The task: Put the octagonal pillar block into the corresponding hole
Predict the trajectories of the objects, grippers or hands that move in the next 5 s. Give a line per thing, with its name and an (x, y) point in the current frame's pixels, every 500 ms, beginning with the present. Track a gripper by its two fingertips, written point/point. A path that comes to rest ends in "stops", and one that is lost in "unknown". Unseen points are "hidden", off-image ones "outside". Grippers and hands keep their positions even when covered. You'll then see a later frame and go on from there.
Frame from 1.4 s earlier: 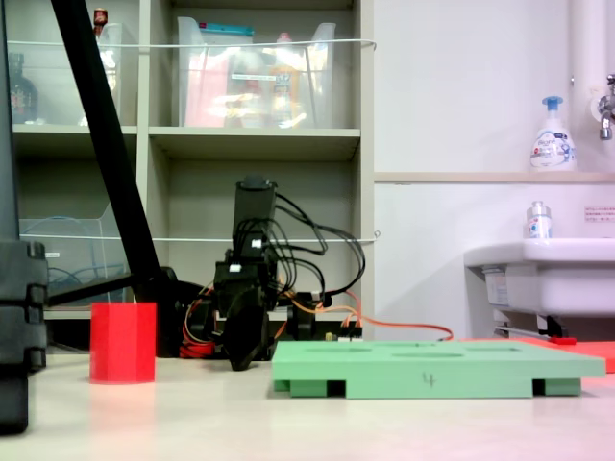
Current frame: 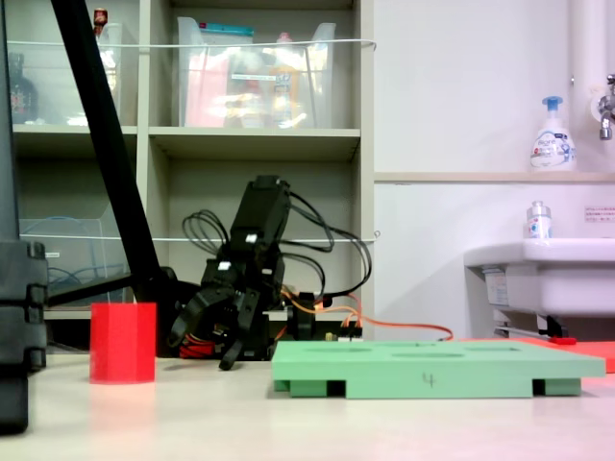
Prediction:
red octagonal pillar block: (123, 343) (123, 343) (123, 343) (123, 343) (122, 343) (120, 343) (119, 343) (126, 327) (132, 300) (216, 264) (298, 265)
black robot gripper: (172, 345)/(225, 368) (164, 315)/(227, 340) (127, 249)/(221, 286) (87, 256)/(196, 293) (54, 294)/(168, 339) (45, 311)/(160, 360) (55, 322)/(160, 358) (65, 311)/(165, 342) (77, 284)/(171, 318) (163, 248)/(255, 277) (239, 254)/(333, 280)

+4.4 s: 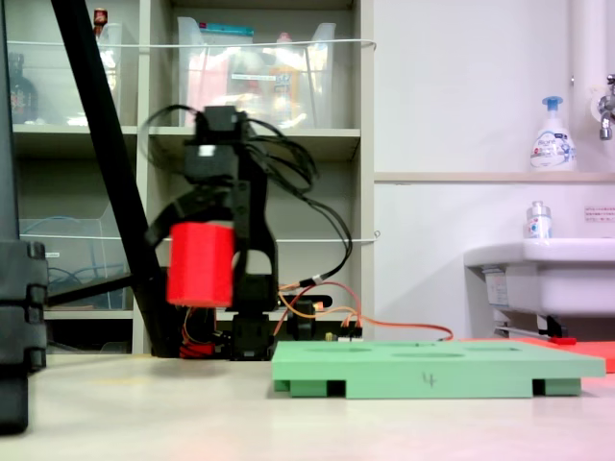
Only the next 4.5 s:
red octagonal pillar block: (200, 264) (282, 265) (313, 282) (323, 302) (338, 312) (340, 326) (337, 338) stops
black robot gripper: (148, 247)/(239, 277) (224, 252)/(318, 280) (255, 269)/(350, 297) (265, 287)/(360, 317) (282, 296)/(376, 328) (282, 310)/(377, 342) (282, 297)/(382, 342) (264, 194)/(364, 244) (241, 210)/(309, 242) (224, 338)/(240, 344)

